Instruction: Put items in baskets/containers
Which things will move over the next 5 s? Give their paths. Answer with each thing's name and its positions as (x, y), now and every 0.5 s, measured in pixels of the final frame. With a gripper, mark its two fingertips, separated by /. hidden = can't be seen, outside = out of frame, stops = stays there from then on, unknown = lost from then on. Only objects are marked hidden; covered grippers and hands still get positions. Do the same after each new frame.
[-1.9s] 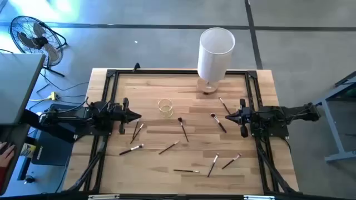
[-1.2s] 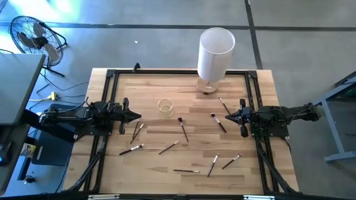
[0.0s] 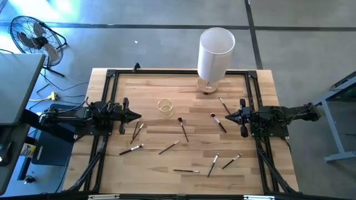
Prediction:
robot's right gripper: (226, 118)/(226, 118) (226, 118)/(226, 118) (226, 118)/(226, 118) (226, 118)/(226, 118) (226, 115)/(226, 115) (223, 113)/(223, 113) (208, 110)/(208, 110) (211, 116)/(213, 115) (213, 114)/(216, 110) (213, 117)/(216, 113) (211, 117)/(211, 116)

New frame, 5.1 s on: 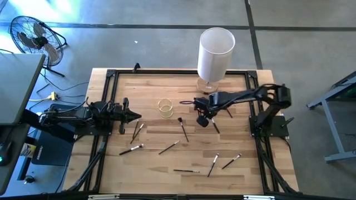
thick makeup brush with dark bristles: (214, 123) (174, 101) (167, 102) (165, 105) (163, 108) stops
robot's left gripper: (141, 116)/(141, 117) (141, 117)/(141, 117) (141, 117)/(141, 117) (141, 116)/(141, 117) (141, 117)/(141, 117) (141, 116)/(141, 116) (144, 108)/(144, 108) (131, 110)/(131, 110) (135, 116)/(140, 117) stops
robot's right gripper: (207, 114)/(208, 114) (172, 93)/(172, 93) (165, 96)/(165, 96) (165, 99)/(166, 96) (173, 98)/(174, 96) (200, 121)/(200, 120) (211, 131)/(211, 131) (214, 123)/(214, 123) stops

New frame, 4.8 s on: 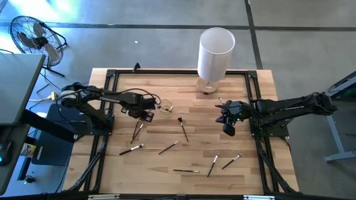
thin black makeup brush: (136, 127) (136, 127) (136, 126) (144, 122) (150, 118) (157, 112) (163, 106) (165, 106) stops
robot's left gripper: (138, 116)/(142, 118) (138, 115)/(142, 116) (139, 114)/(141, 115) (143, 119)/(143, 119) (154, 104)/(154, 104) (162, 90)/(162, 90) (169, 87)/(169, 87) (171, 91)/(172, 92) (171, 89)/(174, 91) (157, 108)/(160, 110) (147, 133)/(148, 137)

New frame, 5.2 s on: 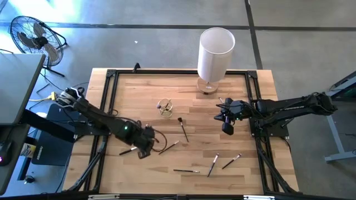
slim makeup brush with silver ferrule: (143, 134) (143, 134) (144, 136) (147, 138) stops
thick makeup brush with brown bristles: (132, 149) (132, 149) (134, 150) (139, 152) (147, 135) (160, 107) (174, 94) (172, 96) (169, 97) (168, 104) (167, 109)
robot's left gripper: (147, 140)/(148, 143) (143, 143)/(144, 147) (142, 145)/(142, 148) (146, 147)/(146, 147) (160, 128)/(160, 128) (165, 93)/(165, 94) (178, 88)/(178, 88) (174, 86)/(174, 86) (170, 89)/(170, 89) (170, 90)/(171, 92) (170, 85)/(172, 88)

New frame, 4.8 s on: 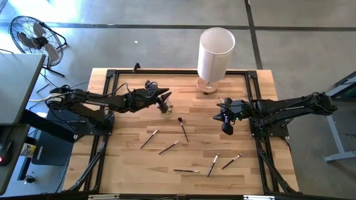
slim makeup brush with silver ferrule: (213, 165) (213, 165) (213, 165) (213, 165) (213, 165) (213, 165) (213, 165) (213, 166) (197, 136) (181, 107) (169, 91)
robot's left gripper: (170, 88)/(172, 91) (163, 96)/(164, 97) (145, 128)/(145, 128) (137, 131)/(137, 131) (136, 115)/(136, 115) (138, 113)/(138, 113) (138, 114)/(138, 114) (138, 114)/(138, 114) (138, 113)/(138, 113) (142, 110)/(142, 110) (142, 109)/(142, 109)
robot's right gripper: (213, 119)/(213, 119) (213, 114)/(213, 114) (213, 113)/(213, 113) (212, 116)/(212, 116) (214, 135)/(214, 135) (217, 154)/(220, 154) (216, 156)/(220, 156) (217, 153)/(219, 153) (201, 139)/(201, 138) (177, 104)/(177, 104) (171, 82)/(171, 82)

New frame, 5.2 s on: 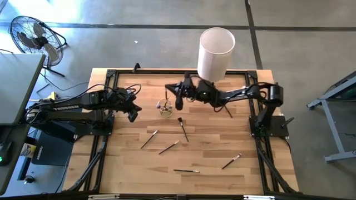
slim makeup brush with silver ferrule: (166, 93) (165, 103) stops
robot's left gripper: (142, 109)/(142, 109) (141, 109)/(141, 109) (141, 107)/(141, 107) (143, 103)/(145, 106) (146, 116)/(147, 118) (152, 130)/(153, 131) (155, 131)/(155, 131) (156, 128)/(158, 130) (156, 129)/(159, 132) (159, 128)/(159, 129) (160, 135)/(160, 135)
robot's right gripper: (166, 86)/(166, 86) (164, 98)/(165, 98) (169, 99)/(171, 94) (199, 113)/(200, 112) (221, 130)/(221, 130) (228, 137)/(228, 137) (226, 140)/(226, 140) (225, 140)/(225, 140) (223, 141)/(223, 141) stops

